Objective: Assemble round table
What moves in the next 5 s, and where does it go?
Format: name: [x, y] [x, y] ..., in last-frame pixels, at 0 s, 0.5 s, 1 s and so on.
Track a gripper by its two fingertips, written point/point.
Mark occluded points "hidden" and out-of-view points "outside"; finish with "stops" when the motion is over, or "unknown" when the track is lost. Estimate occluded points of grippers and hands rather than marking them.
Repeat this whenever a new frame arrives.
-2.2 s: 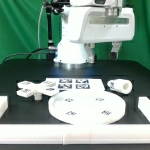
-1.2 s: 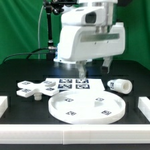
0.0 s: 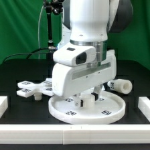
white round tabletop: [87, 107] [93, 108] [99, 110] [105, 111] stops
gripper: [80, 107]/[94, 100] [82, 106]/[92, 101] [92, 109]/[102, 104] [100, 112]/[110, 106] [99, 112]/[110, 106] [96, 92]/[114, 86] [117, 77]/[136, 75] [123, 77]/[141, 75] [117, 77]/[137, 77] [116, 79]/[136, 79] [118, 84]/[137, 83]

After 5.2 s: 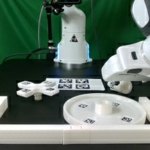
white cylindrical table leg: [120, 86] [120, 86] [120, 85] [120, 78] [120, 72] [122, 71] [121, 58] [120, 65] [114, 69] [109, 74] [109, 77]
gripper: [118, 84]/[137, 83] [115, 88]/[134, 87] [115, 89]/[129, 88] [116, 85]/[128, 85] [116, 70]/[129, 68] [117, 72]/[130, 69] [116, 59]/[130, 58] [115, 62]/[129, 61] [107, 60]/[122, 60] [103, 67]/[118, 66] [102, 72]/[118, 71]

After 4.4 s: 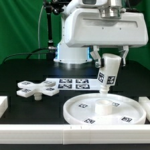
white round tabletop: [105, 111] [105, 111] [105, 111] [104, 110] [101, 110] [100, 110] stops
white cylindrical table leg: [109, 73] [109, 76] [109, 80] [109, 83] [105, 86] [103, 87] [102, 87] [101, 87] stops
gripper: [103, 67]/[118, 66] [101, 72]/[117, 71] [101, 75]/[117, 74] [102, 79]/[118, 77] [100, 82]/[116, 81] [94, 82]/[113, 82] [88, 78]/[113, 77] [88, 75]/[113, 74] [90, 80]/[114, 77] [87, 83]/[111, 79] [91, 83]/[106, 80]

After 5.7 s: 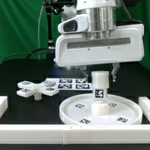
white round tabletop: [101, 111] [104, 112] [105, 112] [105, 110] [104, 109] stops
white cylindrical table leg: [100, 87] [104, 88] [106, 88] [108, 87] stops
gripper: [92, 83]/[109, 81] [96, 82]/[111, 83] [101, 82]/[112, 83] [107, 81]/[109, 84] [111, 81]/[107, 85] [109, 80]/[111, 84] [102, 81]/[115, 83] [96, 81]/[120, 81] [97, 82]/[124, 79] [97, 83]/[123, 78] [103, 84]/[118, 77]

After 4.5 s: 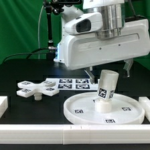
white cylindrical table leg: [108, 86] [108, 86] [107, 86] [106, 87] [105, 87] [104, 87] [103, 88] [105, 89] stops
gripper: [97, 83]/[123, 78] [103, 84]/[118, 77] [104, 83]/[112, 79] [104, 83]/[112, 79] [100, 83]/[114, 80] [95, 82]/[112, 82] [94, 82]/[110, 82] [99, 81]/[110, 84] [102, 81]/[106, 85] [102, 80]/[111, 85] [100, 80]/[119, 84]

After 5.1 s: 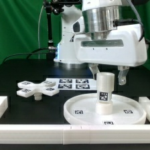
gripper: [99, 81]/[119, 84] [95, 81]/[122, 81] [95, 82]/[122, 79] [97, 83]/[119, 79] [100, 84]/[113, 79] [109, 87]/[107, 80] [110, 88]/[104, 81] [109, 87]/[104, 82] [106, 87]/[107, 83] [101, 86]/[111, 84] [99, 85]/[114, 85]

